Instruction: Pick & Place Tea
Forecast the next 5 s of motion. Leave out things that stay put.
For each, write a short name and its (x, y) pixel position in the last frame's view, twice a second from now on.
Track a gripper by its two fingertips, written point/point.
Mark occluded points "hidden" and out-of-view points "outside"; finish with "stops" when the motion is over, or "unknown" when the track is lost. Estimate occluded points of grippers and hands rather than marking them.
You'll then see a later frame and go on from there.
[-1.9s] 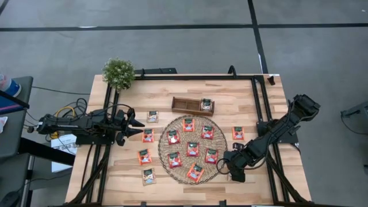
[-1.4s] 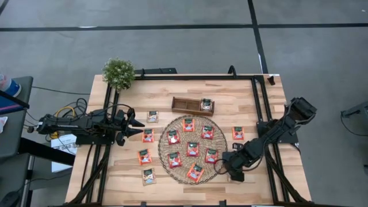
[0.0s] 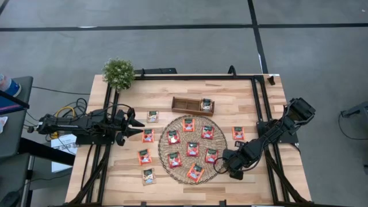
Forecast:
robot's right gripper: (235, 163)/(235, 162) (235, 163)/(235, 162) (235, 166)/(235, 162) (241, 161)/(242, 157) (239, 164)/(239, 160) (240, 163)/(241, 160) (241, 163)/(241, 160) (244, 158)/(244, 158) (237, 140)/(237, 140) (217, 98)/(217, 98) (208, 89)/(208, 89)

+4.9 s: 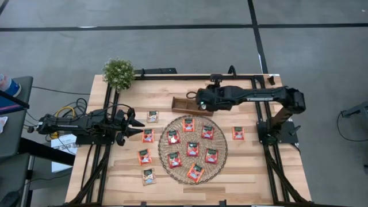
robot's left gripper: (145, 126)/(143, 131) (145, 126)/(144, 130) (145, 125)/(144, 130) (145, 125)/(144, 130) (145, 125)/(144, 130) (145, 125)/(144, 130) (145, 125)/(144, 130) (145, 125)/(144, 129) (145, 124)/(143, 129) (139, 118)/(137, 123) (158, 123)/(158, 128)
robot's right gripper: (210, 87)/(210, 87) (205, 98)/(205, 98) (206, 100)/(206, 100) (207, 100)/(207, 100) (207, 98)/(207, 98) (205, 98)/(205, 98) (207, 98)/(207, 96) (212, 95)/(212, 93) (225, 111)/(226, 109) (227, 120)/(228, 119) (228, 119)/(230, 118)

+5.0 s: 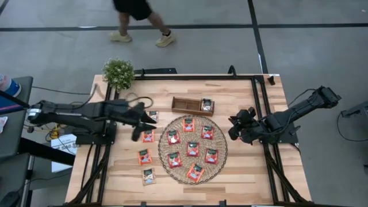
robot's left gripper: (157, 123)/(157, 127) (160, 121)/(160, 125) (155, 119)/(156, 123) (153, 113)/(155, 116) (158, 106)/(160, 109) (156, 108)/(158, 113) (154, 107)/(157, 113) (152, 107)/(154, 114) stops

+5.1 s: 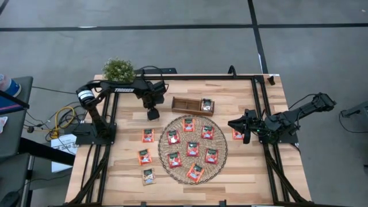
beige tea packet: (153, 116) (153, 116) (152, 116) (152, 114) (152, 110) (158, 102) (178, 99) (202, 99) (209, 102) (208, 102) hidden
robot's left gripper: (152, 108)/(154, 115) (153, 105)/(154, 112) (151, 108)/(152, 115) (151, 110)/(152, 112) (152, 107)/(152, 107) (156, 97)/(156, 97) (180, 97)/(180, 97) (199, 101)/(199, 101) stops
robot's right gripper: (228, 124)/(228, 123) (228, 124)/(228, 123) (228, 124)/(228, 123) (228, 124)/(228, 123) (228, 124)/(228, 123) (228, 124)/(228, 123) (228, 115)/(228, 114) (220, 110)/(220, 108) (209, 105)/(211, 101) (202, 105)/(205, 100) (203, 104)/(204, 101)

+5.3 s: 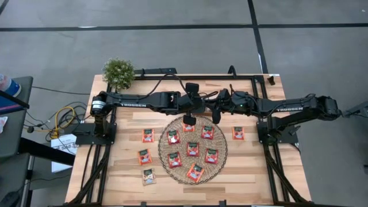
robot's left gripper: (201, 102)/(201, 102) (201, 103)/(201, 103) (199, 96)/(199, 99) (186, 106)/(186, 110) (192, 104)/(193, 108) (174, 100)/(175, 104) (156, 98)/(158, 102) stops
robot's right gripper: (203, 103)/(204, 102) (204, 102)/(204, 102) (206, 100)/(206, 100) (211, 101)/(211, 101) (213, 99)/(213, 99) (211, 96)/(211, 96) (206, 102)/(206, 102) (207, 100)/(207, 100) (208, 100)/(208, 100) (207, 103)/(209, 101) (208, 99)/(210, 97)

